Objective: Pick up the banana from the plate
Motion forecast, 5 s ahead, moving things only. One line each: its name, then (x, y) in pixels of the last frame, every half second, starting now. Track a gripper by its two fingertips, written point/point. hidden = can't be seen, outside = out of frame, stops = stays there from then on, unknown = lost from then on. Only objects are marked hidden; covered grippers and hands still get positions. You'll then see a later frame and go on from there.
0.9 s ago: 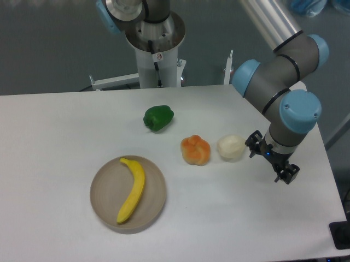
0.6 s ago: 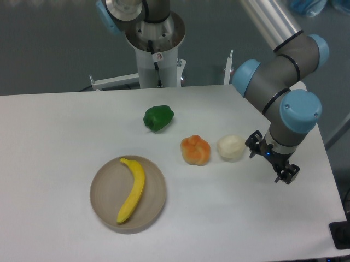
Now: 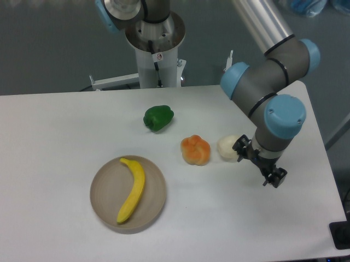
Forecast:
yellow banana: (135, 190) (135, 190) (135, 190) (135, 190) (135, 190) (135, 190) (135, 190) (135, 190) (133, 192) (168, 187) (215, 179)
gripper: (267, 182)/(243, 160) (237, 194)/(213, 173) (207, 204)/(183, 182) (194, 204)/(169, 184) (187, 204)/(160, 188) (177, 207)/(148, 196) (155, 210)/(126, 201) (149, 211)/(121, 201) (133, 206)/(133, 206) (149, 202)/(149, 202) (215, 197)/(215, 197)

